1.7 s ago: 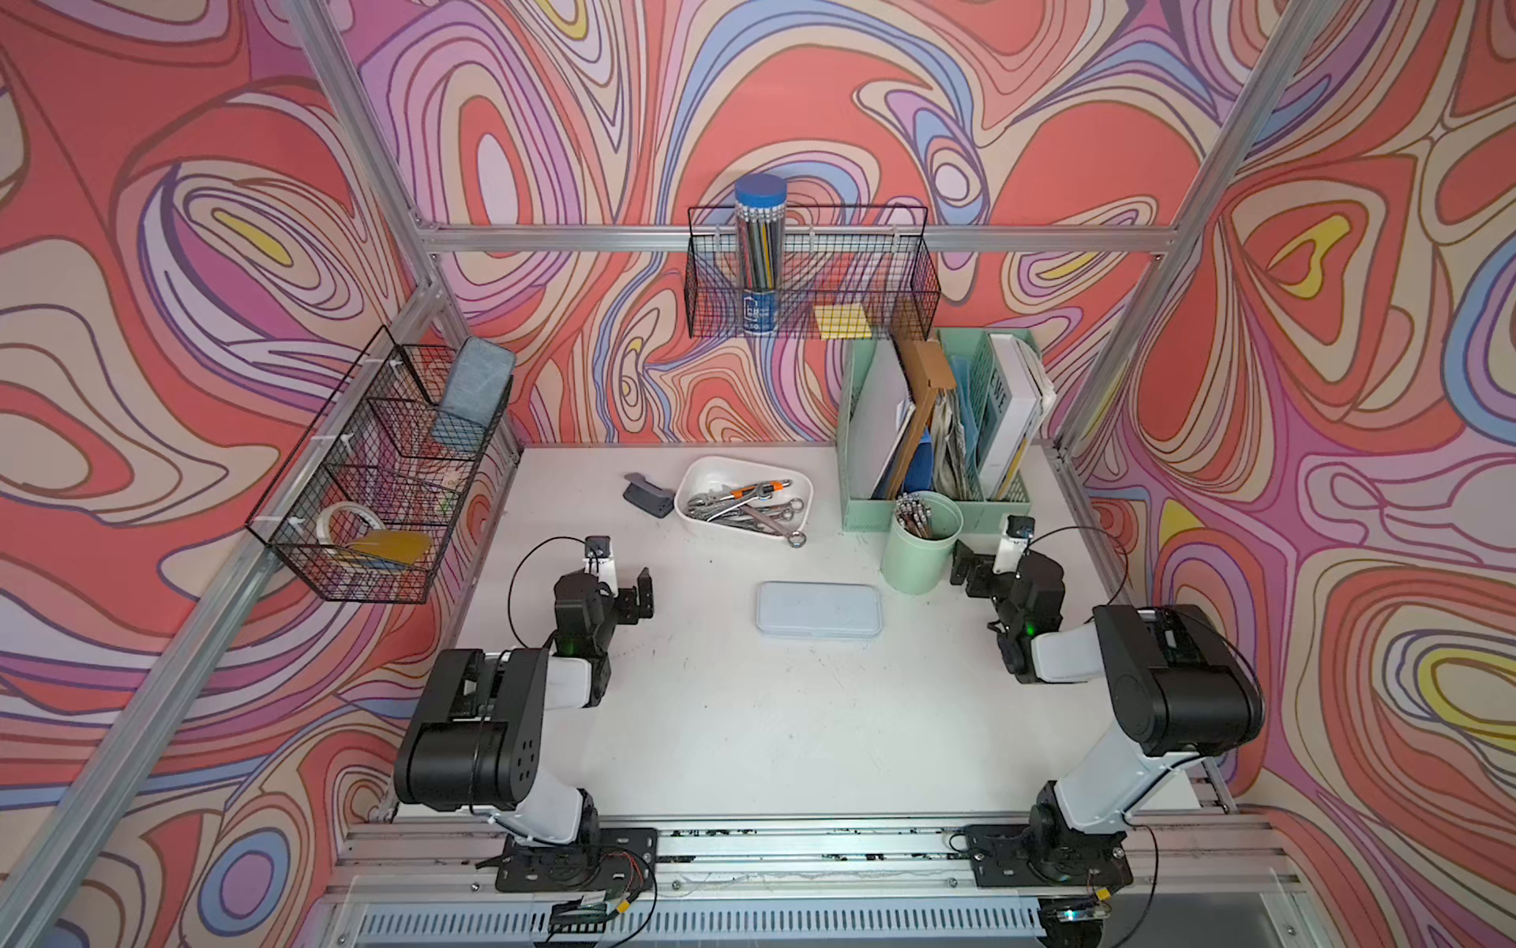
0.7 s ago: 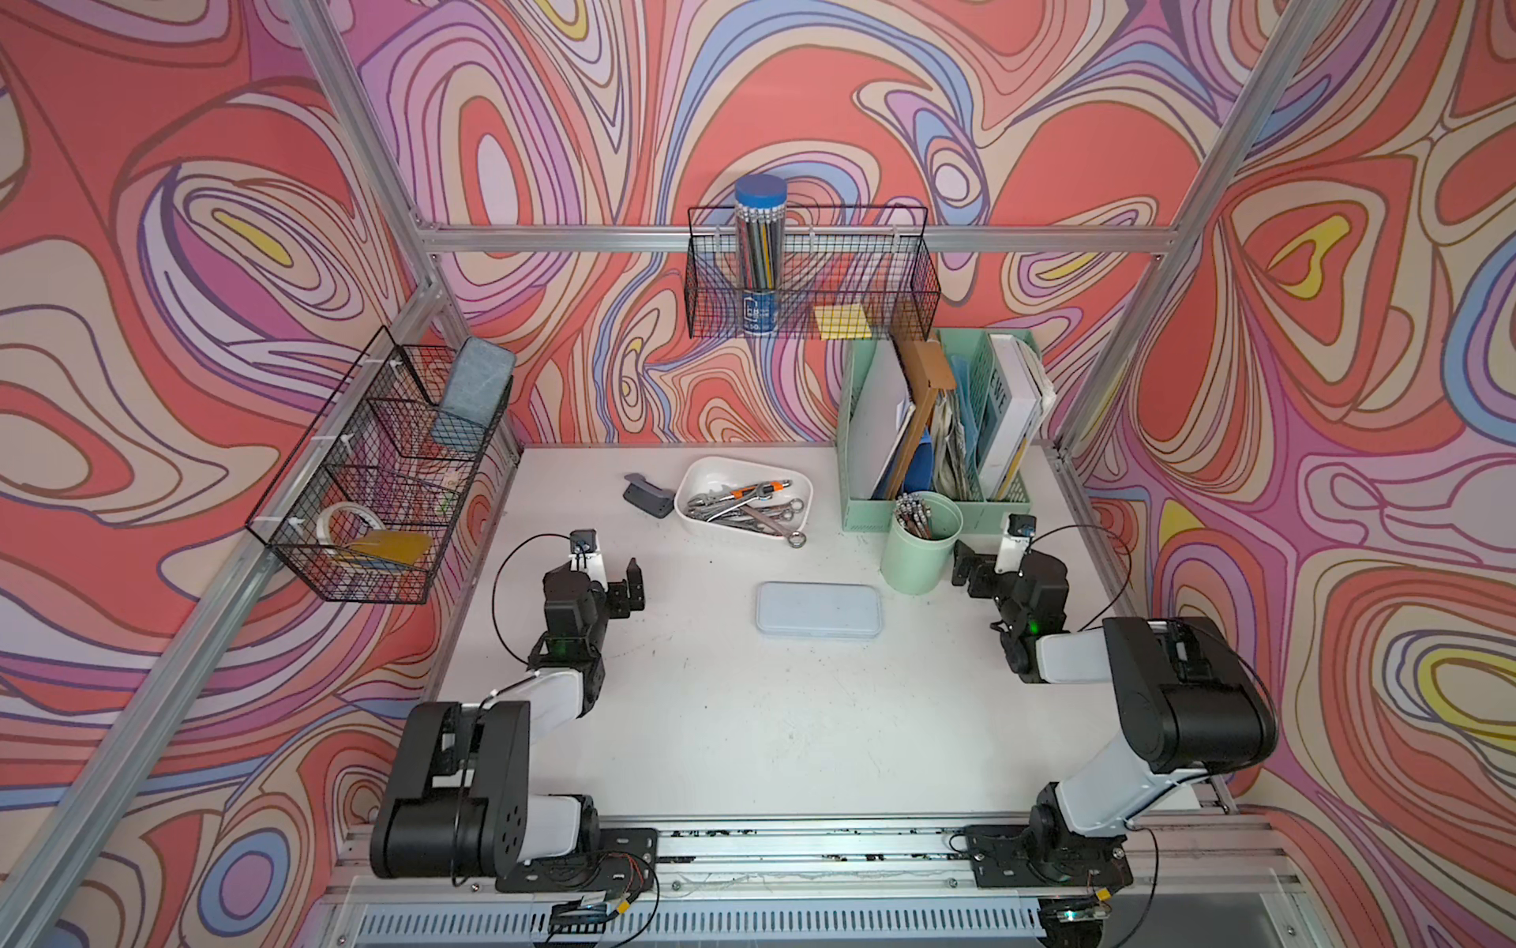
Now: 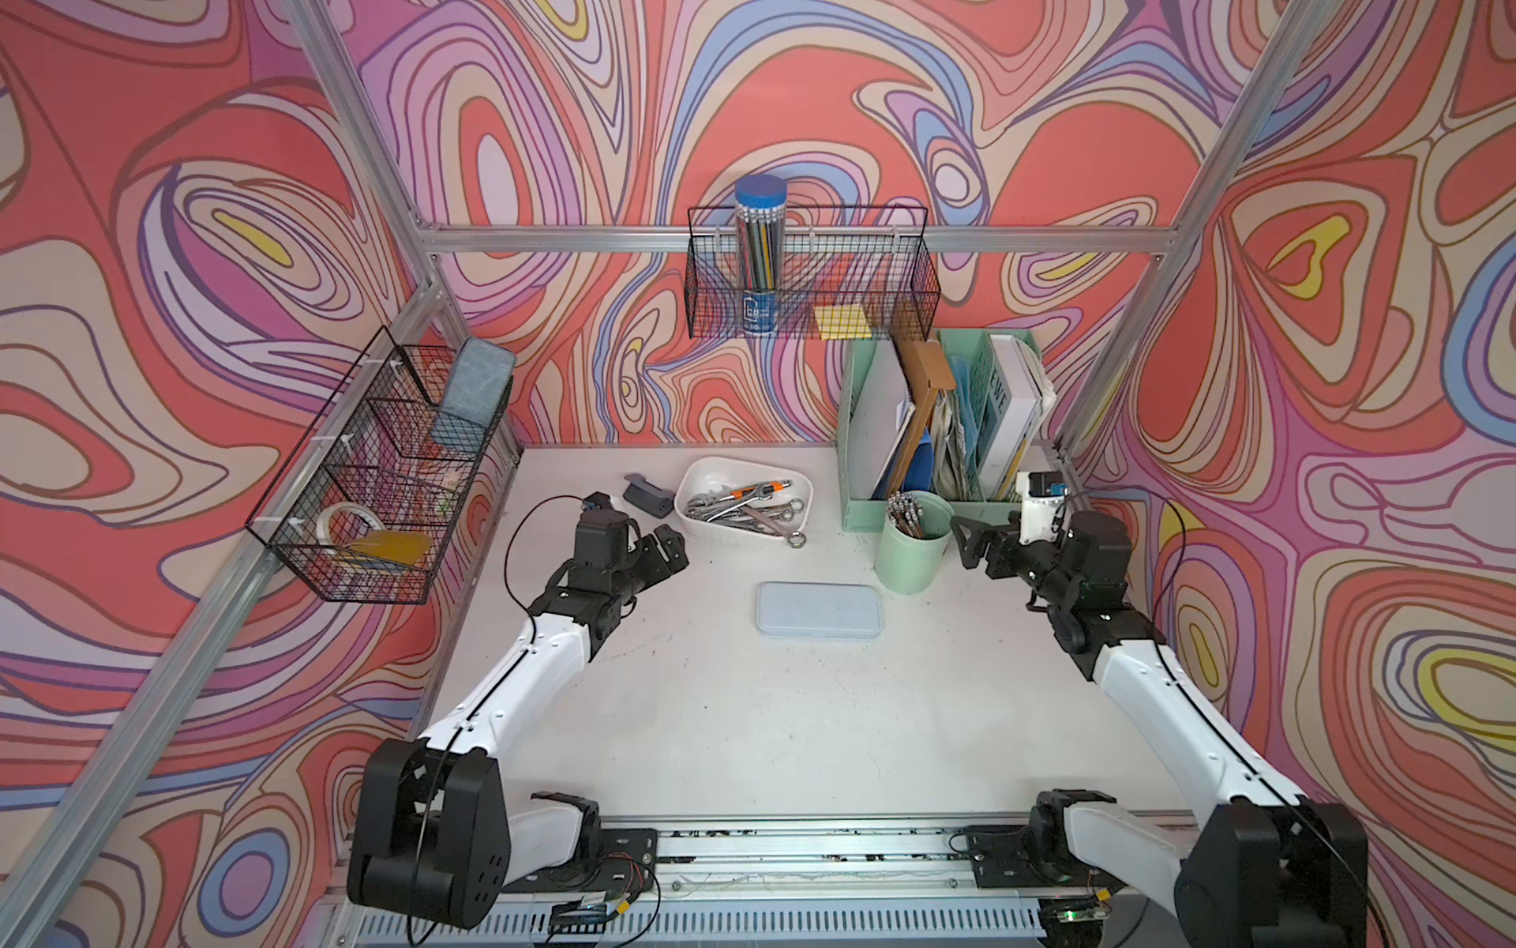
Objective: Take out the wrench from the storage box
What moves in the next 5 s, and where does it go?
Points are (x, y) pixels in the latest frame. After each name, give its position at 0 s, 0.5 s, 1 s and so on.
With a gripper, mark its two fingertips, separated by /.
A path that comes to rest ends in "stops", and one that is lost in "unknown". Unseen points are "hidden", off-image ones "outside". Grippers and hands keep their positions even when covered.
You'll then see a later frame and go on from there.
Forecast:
white storage box: (744, 498) (744, 498) (744, 498) (744, 498) (750, 503) (749, 514) (727, 533) (699, 567) (689, 614) (700, 665) (727, 710)
medium silver wrench: (741, 505) (741, 505) (741, 505) (741, 505) (747, 510) (744, 520) (722, 538) (694, 572) (685, 620) (695, 672) (722, 714)
long combination wrench: (746, 521) (746, 521) (746, 521) (746, 521) (746, 521) (737, 529) (711, 547) (678, 583) (663, 636) (671, 692) (697, 737)
small silver wrench: (744, 512) (744, 512) (744, 512) (744, 512) (747, 517) (742, 529) (717, 547) (685, 583) (674, 632) (683, 684) (710, 729)
orange-handled adjustable wrench: (749, 491) (749, 491) (749, 491) (749, 491) (757, 496) (757, 509) (740, 530) (713, 563) (704, 610) (715, 661) (744, 704)
robot's left gripper: (638, 562)/(683, 538) (688, 564)/(720, 535) (707, 539)/(729, 518) (716, 535)/(729, 523) (718, 527)/(724, 521) (701, 525)/(707, 521) (675, 533)/(680, 532) (647, 561)/(652, 560) (631, 607)/(636, 606) (643, 659)/(649, 658) (665, 704)/(670, 704)
robot's right gripper: (954, 520)/(1009, 515) (922, 558)/(969, 551) (900, 580)/(946, 571) (897, 582)/(942, 574) (895, 581)/(941, 573) (895, 581)/(940, 574) (895, 581)/(941, 574) (895, 584)/(941, 577) (897, 579)/(944, 573) stops

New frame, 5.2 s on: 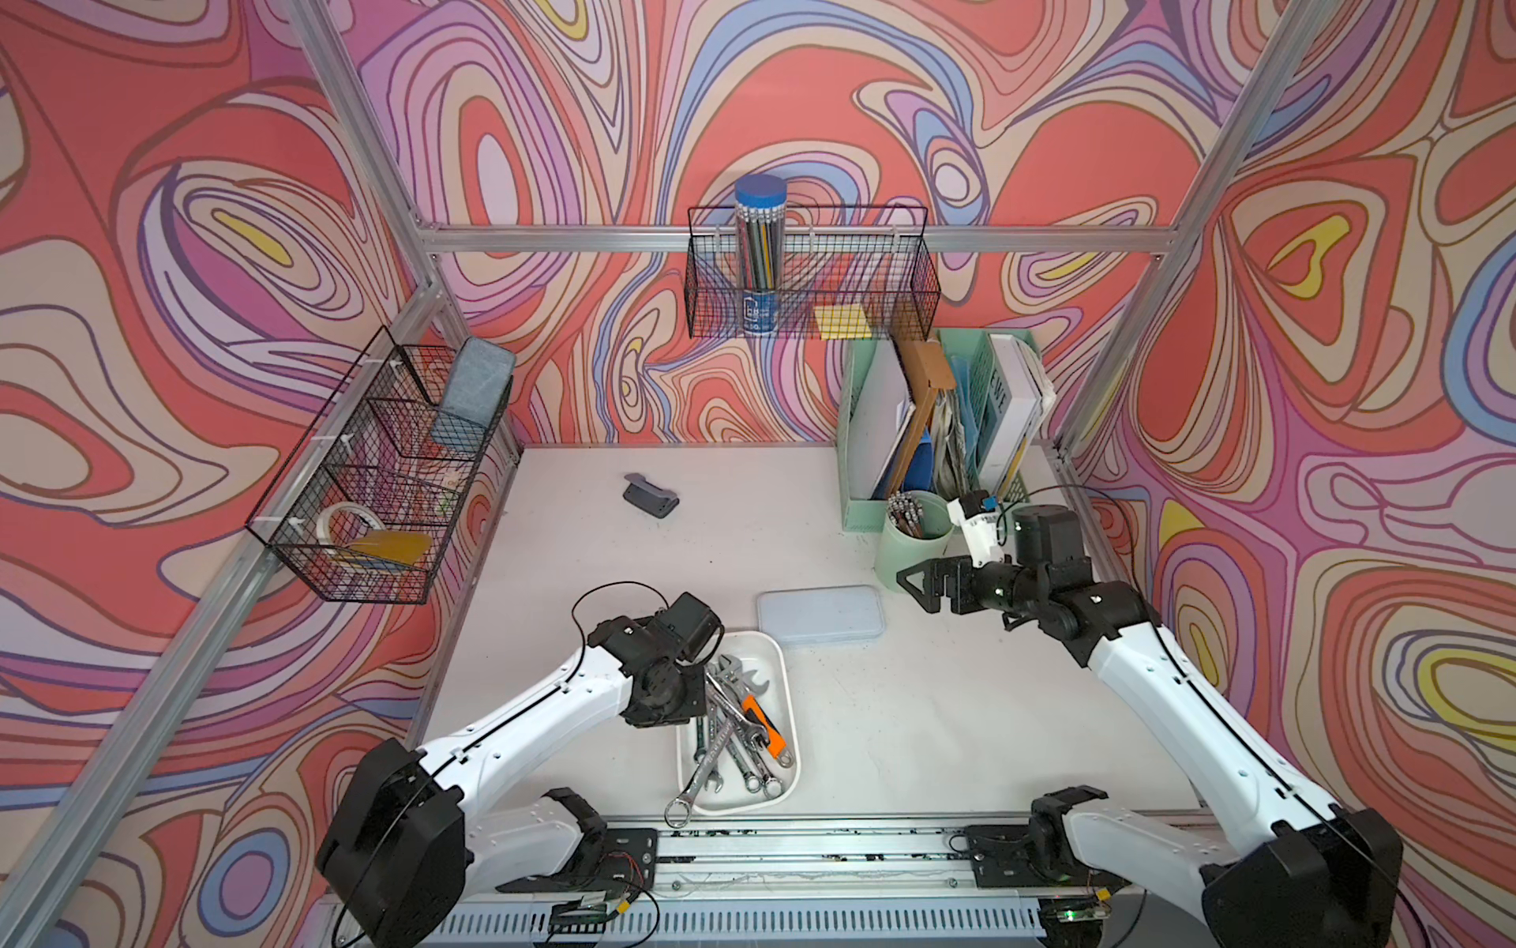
white storage box: (737, 720) (780, 703) (812, 685) stops
medium silver wrench: (732, 725) (773, 709) (805, 694) (805, 694) (805, 694) (805, 694) (805, 694) (805, 694) (801, 694) stops
long combination wrench: (706, 749) (752, 724) (787, 704) stops
small silver wrench: (720, 739) (763, 722) (796, 706) (796, 706) (796, 706) (796, 706) (796, 706) (796, 706) (792, 708) stops
orange-handled adjustable wrench: (753, 713) (796, 699) (829, 685) stops
robot's left gripper: (678, 711)/(684, 711) (718, 700)/(724, 699) (754, 671)/(759, 670) (752, 665)/(773, 663) (754, 642)/(795, 655) (766, 662)/(806, 681) (787, 664)/(818, 658) (791, 676)/(813, 666) (810, 669)/(817, 665) (807, 671)/(810, 669) (797, 661)/(801, 660)
robot's right gripper: (899, 577)/(947, 569) (901, 586)/(948, 581) (891, 604)/(940, 605) (859, 638)/(905, 635) (838, 645)/(884, 639) (842, 644)/(891, 637) (846, 640)/(901, 632) stops

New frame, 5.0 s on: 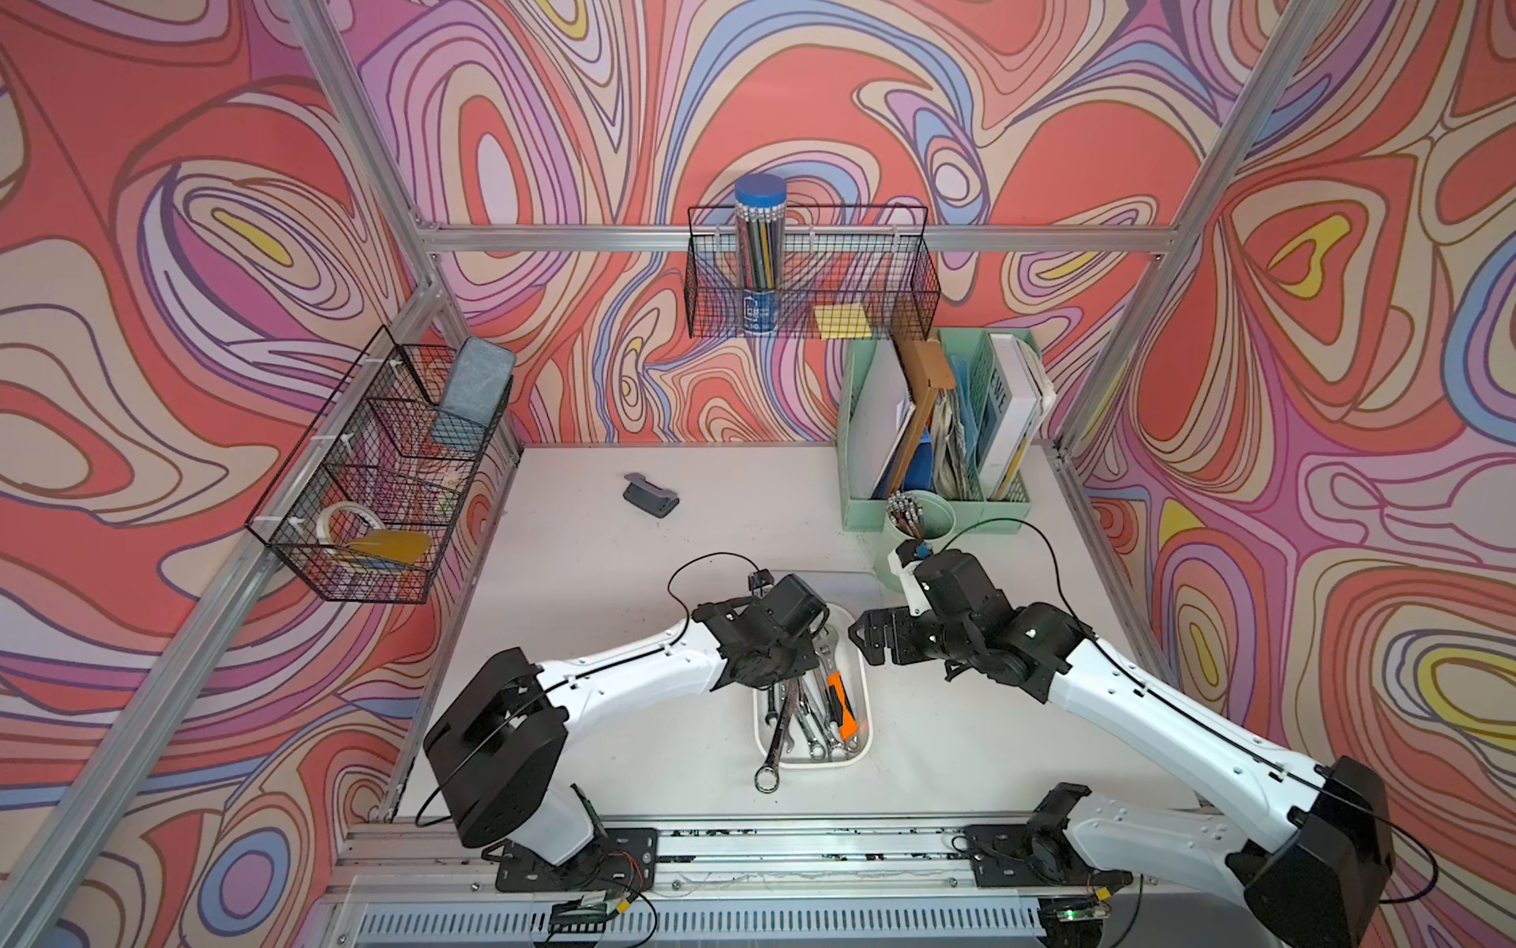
medium silver wrench: (793, 685) (761, 685) (734, 701) stops
long combination wrench: (787, 709) (787, 709) (787, 709) (787, 709) (787, 709) (787, 709) (787, 709) (787, 709) (783, 712) (786, 693) (706, 692)
robot's left gripper: (797, 658)/(801, 657) (739, 637)/(743, 637) (724, 699)/(727, 698) (727, 707)/(736, 705) (721, 706)/(739, 702) (756, 662)/(788, 662) (782, 687)/(808, 693) (790, 694)/(802, 697) (783, 696)/(795, 700) (788, 670)/(802, 674) (705, 653)/(718, 653)

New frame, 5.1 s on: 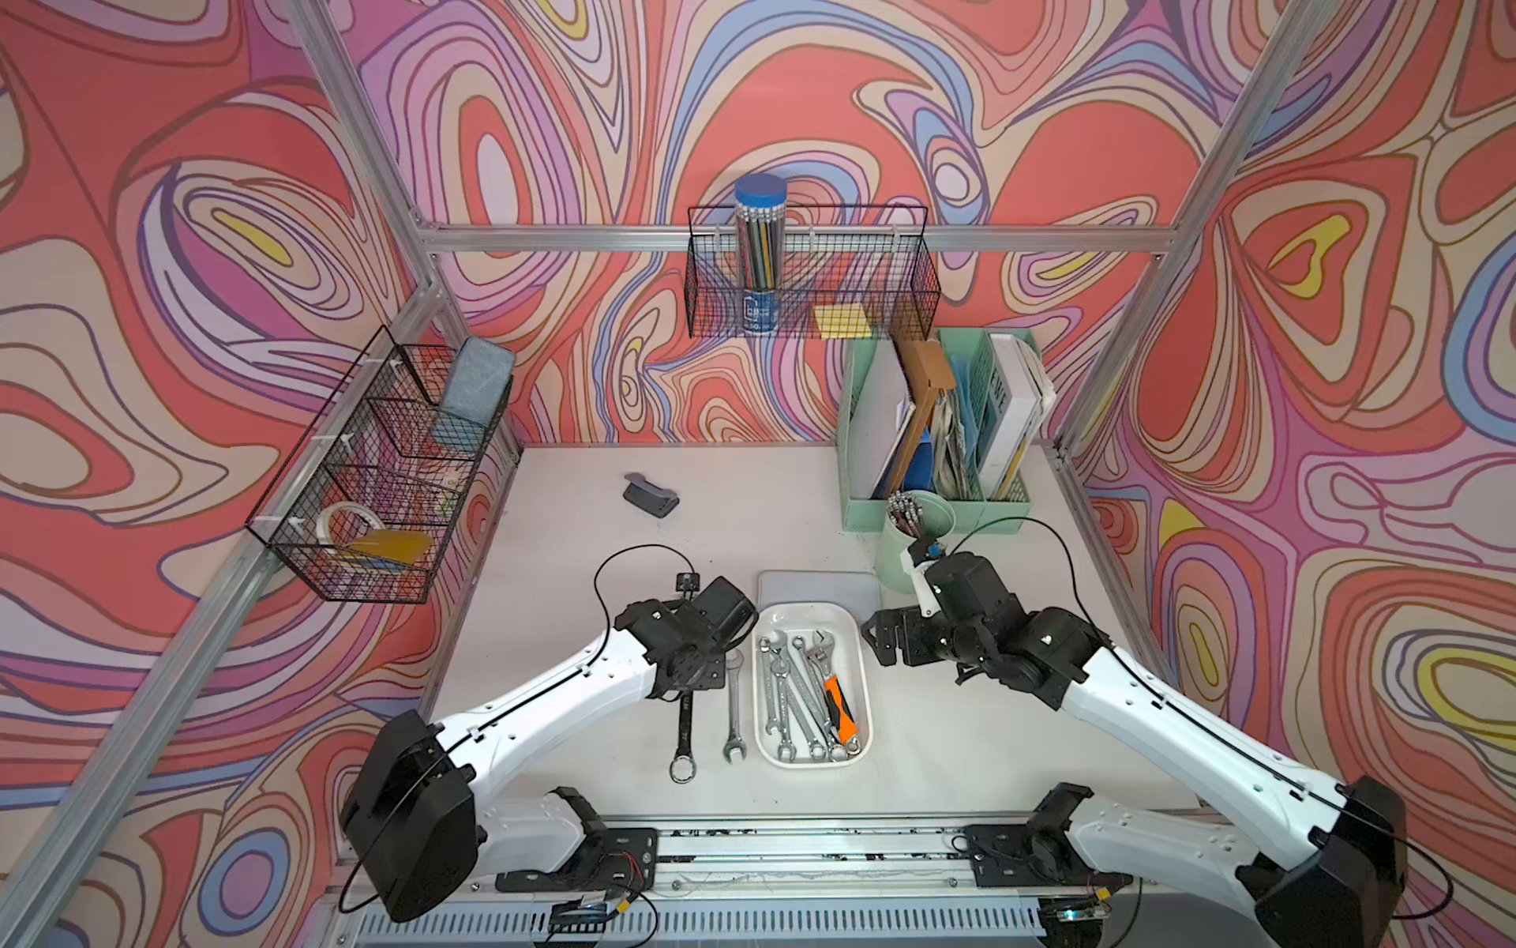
robot's left gripper: (684, 666)/(697, 666) (680, 684)/(692, 683) (688, 676)/(701, 675) (689, 675)/(702, 674) (688, 673)/(703, 671) (680, 682)/(705, 681) (748, 663)/(782, 667) (798, 696)/(827, 701) (785, 694)/(808, 698) (778, 702)/(801, 705) (790, 704)/(796, 705)

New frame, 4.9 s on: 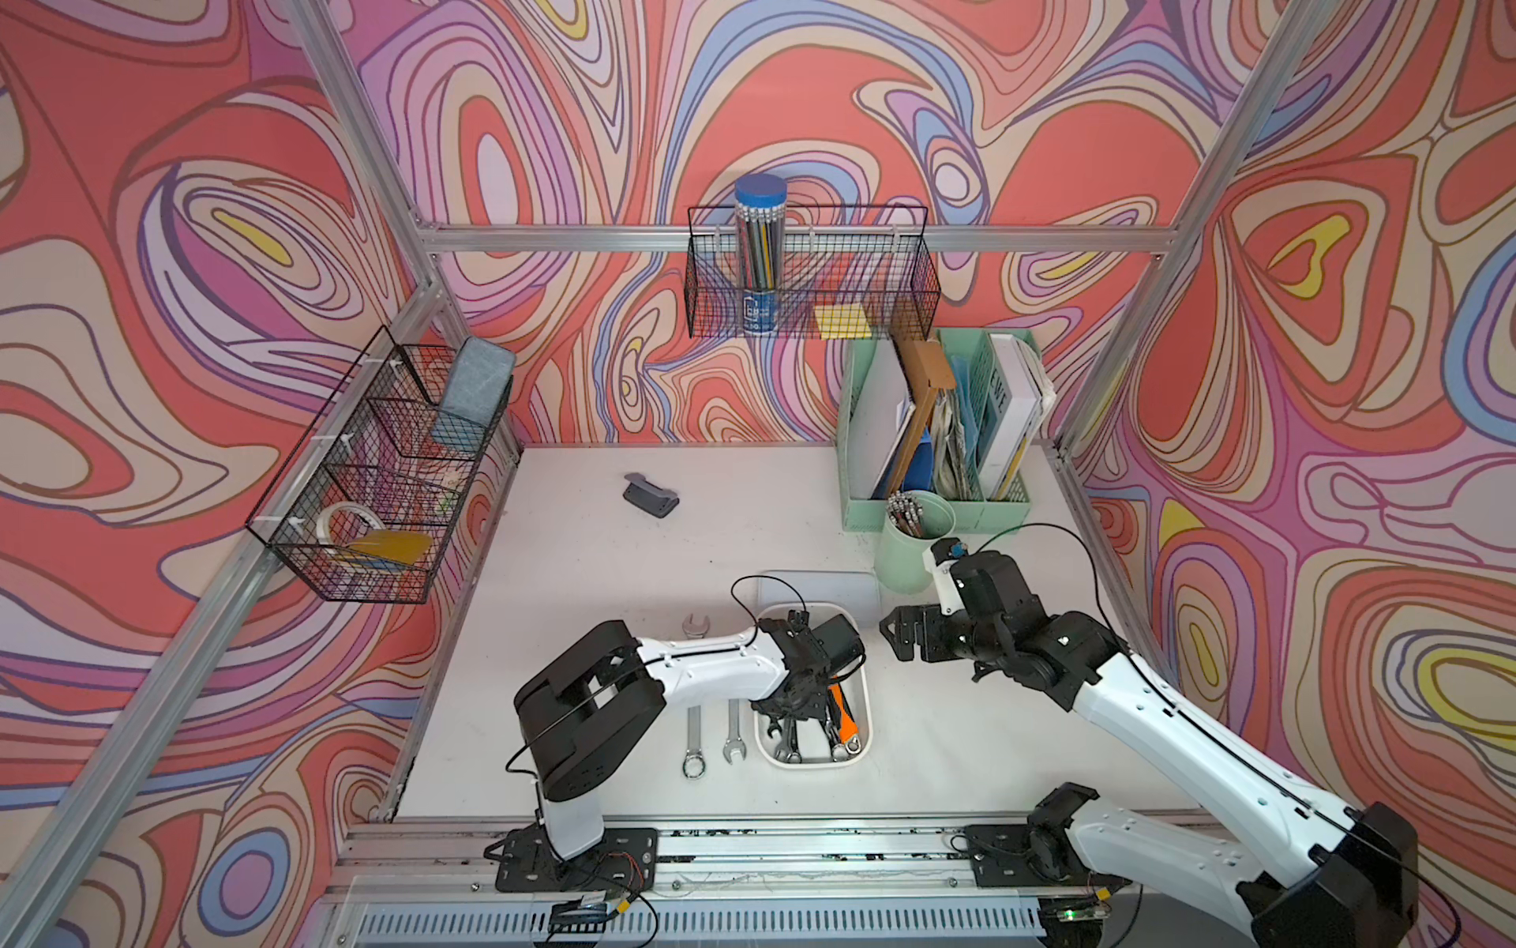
small silver wrench: (789, 711) (789, 708) (785, 698) (696, 679) (664, 697) stops
robot's left gripper: (788, 704)/(798, 705) (791, 704)/(795, 704) (795, 681)/(800, 681) (696, 662)/(701, 662) (665, 688)/(669, 687) (661, 692)/(675, 691) (654, 692)/(676, 691) (655, 693)/(679, 692) (652, 684)/(680, 682) (741, 663)/(773, 666) (775, 695)/(801, 700)

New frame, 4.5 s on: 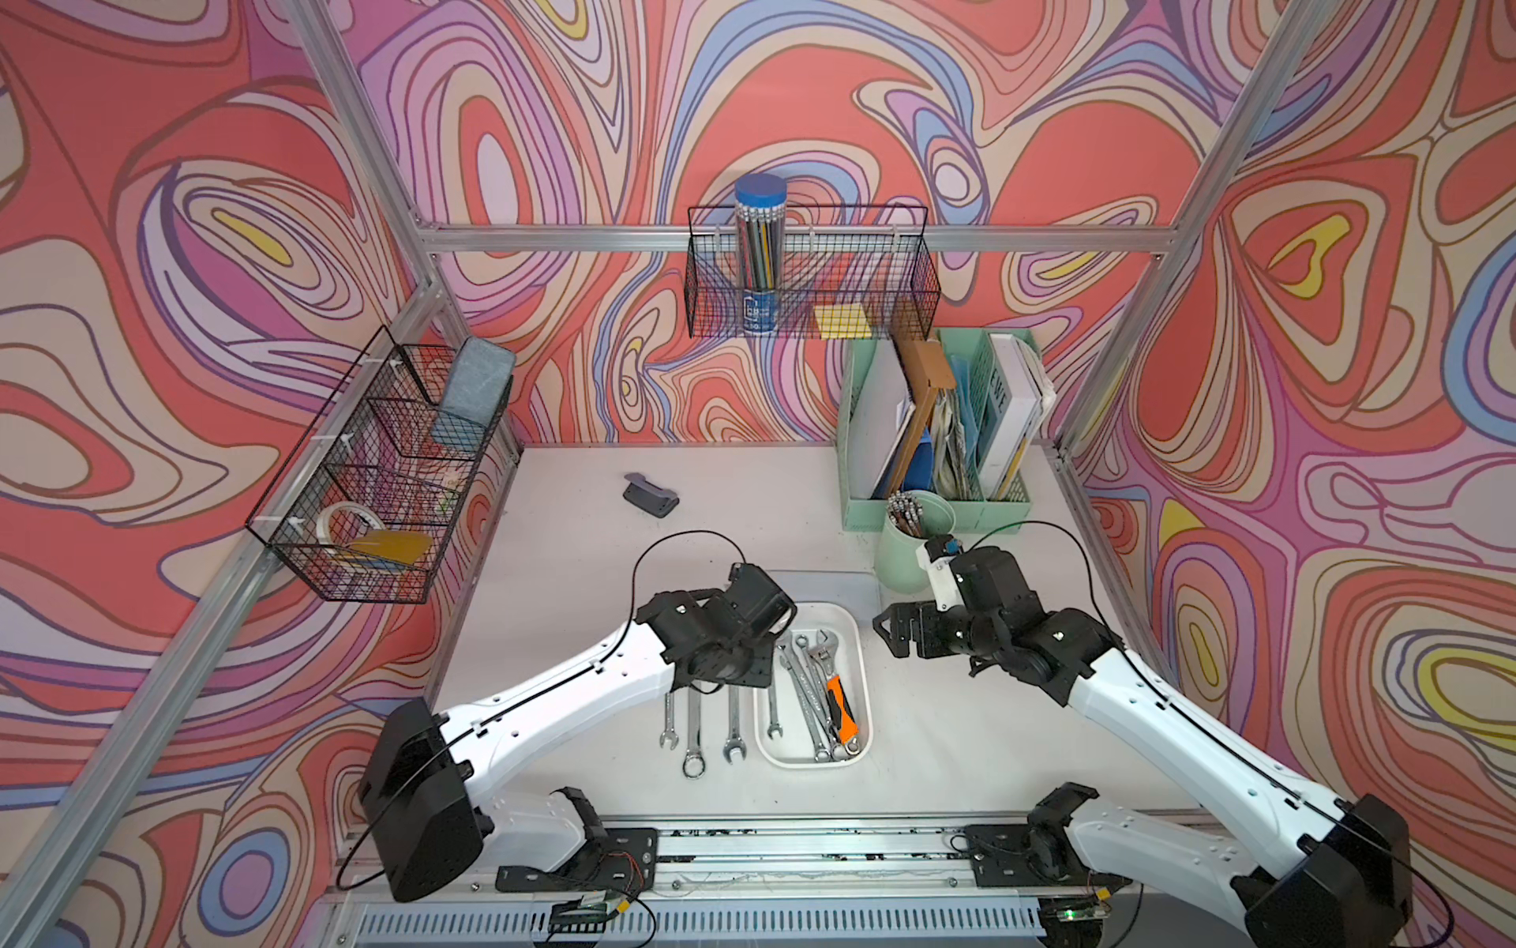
robot's left gripper: (733, 660)/(765, 663) (775, 695)/(801, 700) (770, 698)/(793, 702) (778, 708)/(799, 711) (777, 701)/(802, 704) (772, 704)/(798, 705) (792, 708)/(799, 708) (790, 706)/(795, 706) (771, 702)/(775, 702) (767, 701)/(790, 702) (776, 708)/(801, 708)

